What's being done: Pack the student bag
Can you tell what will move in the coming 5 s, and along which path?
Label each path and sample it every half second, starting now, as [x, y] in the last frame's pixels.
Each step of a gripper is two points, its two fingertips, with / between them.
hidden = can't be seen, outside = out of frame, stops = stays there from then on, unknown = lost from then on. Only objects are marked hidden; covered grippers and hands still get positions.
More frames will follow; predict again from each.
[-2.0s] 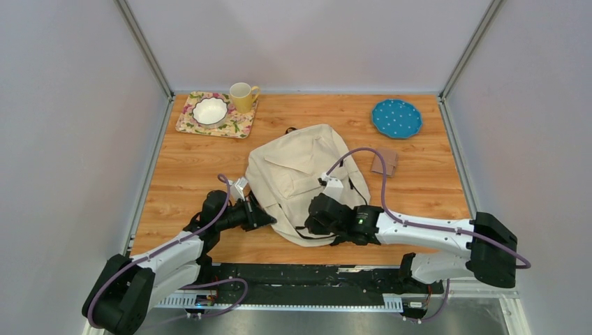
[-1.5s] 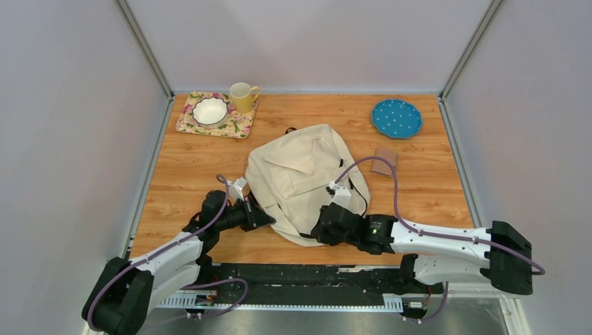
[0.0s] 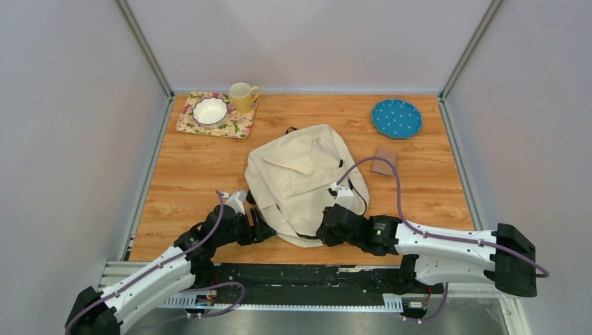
robot's left gripper: [262, 234]/[276, 231] [275, 220]/[285, 217] [282, 221]/[284, 220] [272, 213]/[272, 213] [254, 218]/[267, 214] [271, 212]/[285, 228] [289, 215]/[295, 237] [300, 227]/[301, 233] [298, 227]/[298, 227] [279, 223]/[279, 223] [278, 214]/[289, 232]
robot's right gripper: [318, 233]/[318, 233] [317, 234]/[317, 234] [316, 235]/[316, 235] [323, 233]/[323, 233] [326, 230]/[326, 230] [325, 231]/[325, 231] [325, 230]/[325, 230] [324, 230]/[324, 230] [326, 228]/[326, 228] [335, 226]/[335, 226] [335, 227]/[335, 227]

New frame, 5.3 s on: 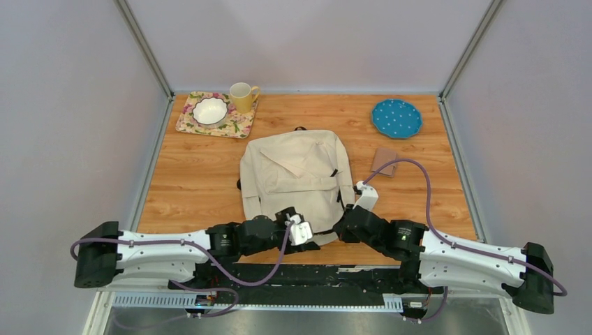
robot's left gripper: [302, 215]/[308, 236] [311, 225]/[313, 247] [307, 228]/[307, 228] [289, 232]/[289, 232] [296, 221]/[303, 237] [320, 226]/[325, 248] [319, 235]/[319, 235] [312, 240]/[312, 240] [310, 238]/[313, 246] [327, 226]/[335, 245] [325, 226]/[332, 241]
robot's right gripper: [335, 227]/[335, 227] [335, 226]/[335, 226] [336, 225]/[336, 225] [345, 214]/[345, 214] [340, 220]/[340, 220] [339, 218]/[339, 218] [340, 219]/[340, 219] [340, 215]/[340, 215] [334, 211]/[334, 211] [336, 216]/[336, 216] [336, 216]/[336, 216]

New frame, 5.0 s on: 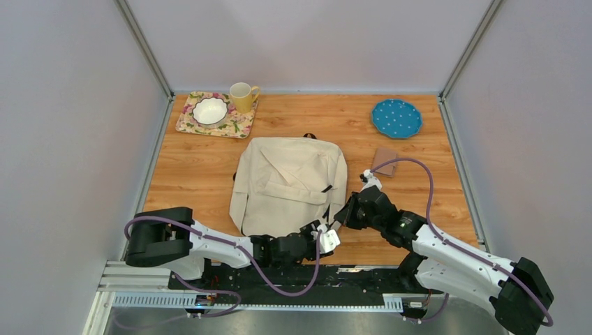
robot's left gripper: [325, 227]/[332, 241] [320, 228]/[325, 238] [323, 238]/[323, 238] [320, 237]/[320, 237] [316, 245]/[316, 245] [316, 244]/[316, 244] [316, 243]/[316, 243] [316, 243]/[316, 243] [315, 241]/[315, 241] [315, 241]/[316, 244] [300, 221]/[311, 240]
robot's right gripper: [336, 216]/[336, 216] [336, 217]/[336, 217] [334, 216]/[334, 216] [331, 206]/[331, 206] [338, 187]/[339, 187] [318, 213]/[329, 214] [317, 224]/[324, 224] [321, 221]/[321, 221] [330, 205]/[330, 205] [335, 198]/[339, 199] [346, 195]/[360, 201]

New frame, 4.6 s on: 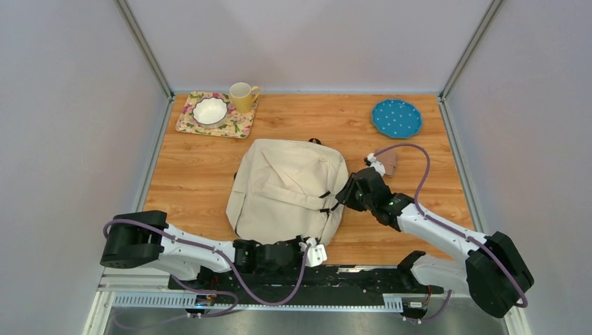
robot's left gripper: [314, 241]/[316, 246] [298, 217]/[310, 236] [284, 192]/[301, 205] [319, 175]/[334, 189] [326, 188]/[337, 204] [323, 187]/[330, 200] [323, 188]/[328, 197] [325, 192]/[325, 192] [322, 188]/[322, 188] [315, 186]/[315, 186] [314, 184]/[314, 184]
robot's right gripper: [337, 196]/[344, 198] [346, 196]/[359, 202] [340, 203]/[355, 211] [347, 197]/[359, 207] [364, 202]/[374, 214] [362, 206]/[373, 218] [362, 206]/[373, 218] [362, 206]/[372, 218] [350, 204]/[359, 213] [332, 200]/[339, 207] [323, 194]/[326, 197]

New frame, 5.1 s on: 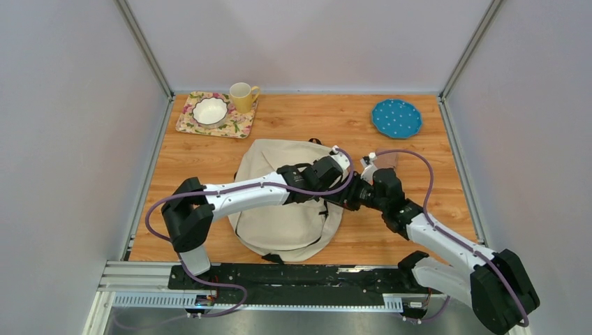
robot's left gripper: [314, 184]/[314, 184] [313, 184]/[313, 184] [312, 185]/[312, 185] [309, 188]/[309, 188] [280, 180]/[280, 180] [258, 180]/[258, 180] [259, 180]/[259, 180] [249, 176]/[257, 177] [240, 169]/[258, 170] [248, 173]/[267, 176] [242, 180]/[261, 184]
robot's right gripper: [322, 195]/[325, 197] [317, 200]/[323, 206] [316, 198]/[321, 203] [319, 201]/[319, 201] [323, 202]/[323, 202] [324, 202]/[324, 202] [325, 200]/[325, 200] [326, 201]/[326, 201] [327, 200]/[330, 202] [347, 183]/[362, 192] [385, 160]/[402, 174]

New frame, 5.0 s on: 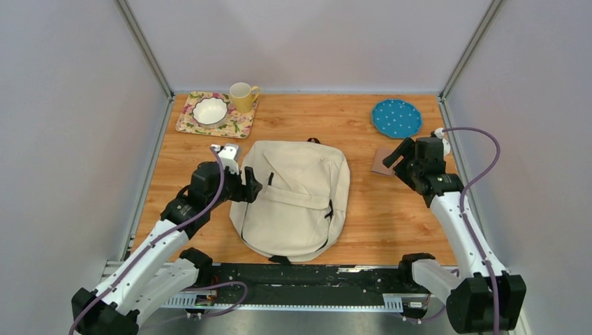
brown wallet: [385, 162] [385, 162] [385, 162] [384, 162] [382, 162] [380, 172] [360, 173] [323, 195] [319, 197] [316, 203] [316, 208]
robot's left gripper: [242, 180]/[261, 184] [242, 190]/[260, 193] [243, 192]/[261, 196] [243, 194]/[261, 197] [244, 195]/[262, 198] [252, 194]/[268, 197] [281, 182]/[292, 184] [303, 182]/[312, 185] [312, 188]/[312, 188] [310, 194]/[310, 194] [312, 198]/[312, 198]
robot's right gripper: [385, 160]/[402, 174] [391, 159]/[402, 172] [389, 157]/[402, 169] [387, 162]/[393, 168] [388, 166]/[388, 167] [387, 173]/[387, 173] [362, 178]/[362, 178] [331, 196]/[331, 196] [326, 194]/[334, 198] [331, 199]/[343, 201] [324, 206]/[330, 206]

